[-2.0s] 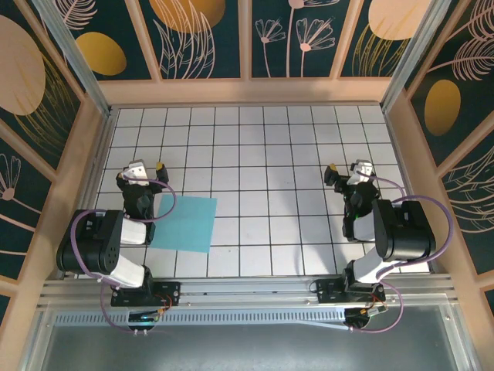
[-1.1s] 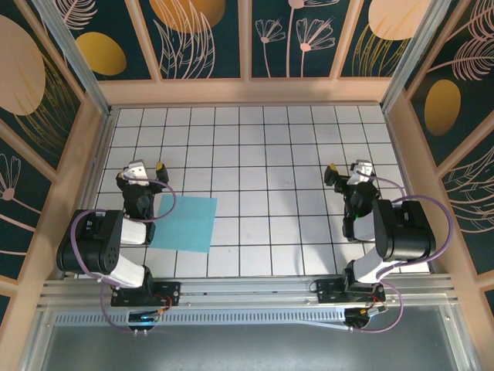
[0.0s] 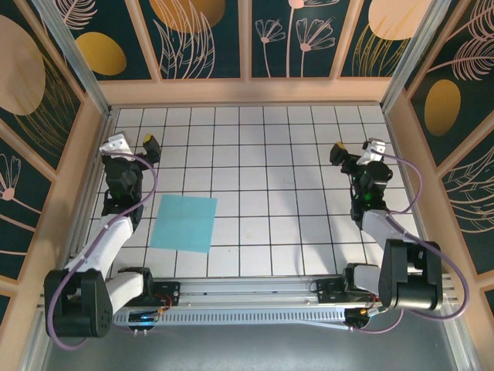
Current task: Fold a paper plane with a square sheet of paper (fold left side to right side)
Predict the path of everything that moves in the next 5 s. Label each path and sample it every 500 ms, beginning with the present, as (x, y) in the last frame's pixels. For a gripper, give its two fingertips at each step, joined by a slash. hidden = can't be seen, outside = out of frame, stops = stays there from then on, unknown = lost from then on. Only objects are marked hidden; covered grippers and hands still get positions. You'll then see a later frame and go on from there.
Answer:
light blue paper sheet: (184, 223) (184, 223) (184, 223) (186, 222) (190, 220) (204, 213) (217, 205) (229, 198) (234, 196) stops
robot's left gripper: (118, 146)/(147, 137) (153, 178)/(169, 168) (185, 209)/(191, 204) (190, 213)/(195, 210) (200, 210)/(204, 207) (215, 202)/(219, 199) (228, 194)/(231, 191) (239, 187)/(241, 185) (243, 182)/(245, 179) (241, 176)/(244, 173) (216, 192)/(222, 188)
robot's right gripper: (340, 144)/(366, 149) (331, 153)/(351, 159) (321, 159)/(338, 167) (318, 159)/(335, 167) (317, 159)/(335, 167) (317, 159)/(335, 167) (317, 161)/(335, 169) (318, 162)/(336, 171) (315, 163)/(333, 173) (309, 161)/(328, 169) (261, 170)/(285, 170)

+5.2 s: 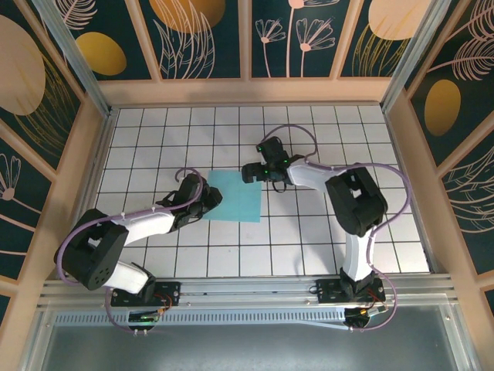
light blue paper sheet: (234, 196) (234, 195) (234, 194) (233, 193) (231, 194) (238, 185) (259, 168) (269, 160) (266, 164) (262, 168) (259, 171)
robot's left gripper: (213, 198)/(218, 195) (214, 204)/(217, 202) (215, 204)/(218, 202) (215, 203)/(219, 201) (216, 203)/(220, 201) (201, 192)/(209, 187) (188, 187)/(201, 179) (206, 166)/(214, 168) (227, 154)/(234, 165) (237, 156)/(242, 165) (238, 161)/(238, 161)
robot's right gripper: (248, 175)/(272, 172) (239, 177)/(262, 173) (237, 180)/(259, 175) (234, 188)/(249, 184) (235, 191)/(243, 189) (238, 185)/(244, 184) (253, 165)/(257, 165) (267, 153)/(269, 152) (266, 161)/(267, 160) (260, 170)/(260, 168) (263, 162)/(265, 160)

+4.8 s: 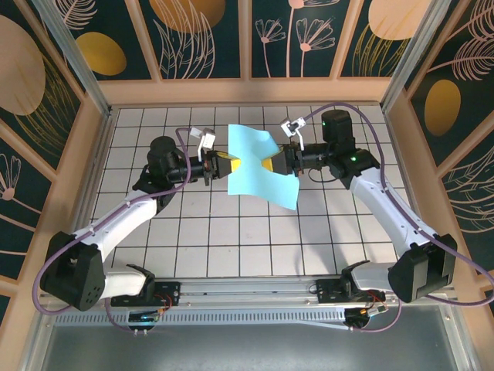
light blue paper sheet: (260, 166) (256, 177) (252, 189) (250, 196) (250, 194) (252, 193) (256, 192) stops
robot's left gripper: (239, 161)/(239, 161) (237, 166)/(237, 166) (230, 196)/(230, 196) (230, 195)/(230, 195) (230, 191)/(233, 191) (232, 188)/(240, 185) (244, 183)/(252, 180) (250, 185)/(258, 182) (254, 186)/(256, 185) stops
robot's right gripper: (262, 164)/(263, 162) (271, 153)/(279, 150) (278, 175)/(283, 176) (270, 190)/(270, 190) (272, 192)/(272, 192) (271, 192)/(271, 192) (271, 192)/(271, 192) (269, 192)/(270, 192) (268, 193)/(268, 193) (270, 185)/(271, 185) (268, 180)/(276, 183)

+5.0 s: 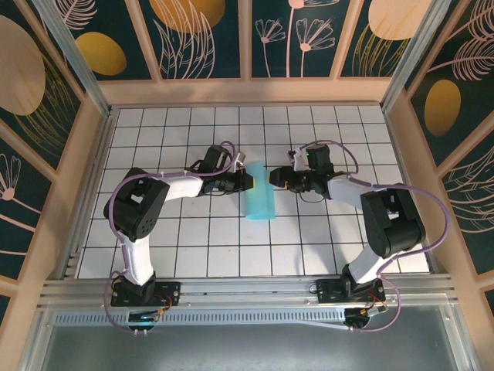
robot's left gripper: (254, 185)/(254, 185) (254, 186)/(254, 186) (254, 186)/(254, 186) (244, 179)/(252, 177) (242, 187)/(251, 185) (246, 190)/(255, 188) stops
robot's right gripper: (268, 180)/(276, 183) (259, 189)/(265, 192) (260, 189)/(261, 190) (263, 188)/(263, 188) (266, 189)/(266, 189) (266, 189)/(266, 189) (266, 189)/(269, 189) (279, 178)/(288, 180) (289, 178)/(298, 181) stops

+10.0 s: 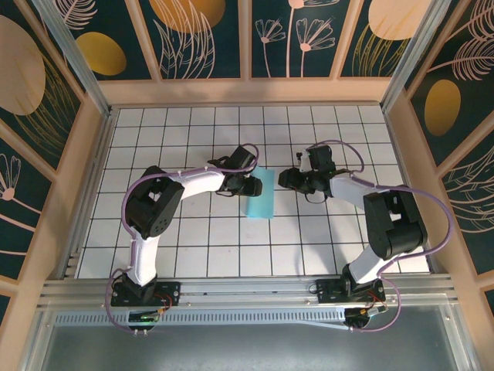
robot's left gripper: (246, 190)/(257, 191) (246, 191)/(257, 191) (246, 191)/(257, 192) (245, 190)/(257, 191) (231, 179)/(244, 179) (255, 188)/(258, 188) (252, 195)/(254, 195) (248, 196)/(250, 196) (243, 192)/(244, 192) (257, 194)/(257, 194) (255, 197)/(256, 197)
robot's right gripper: (279, 182)/(288, 184) (276, 184)/(281, 186) (266, 192)/(266, 192) stops

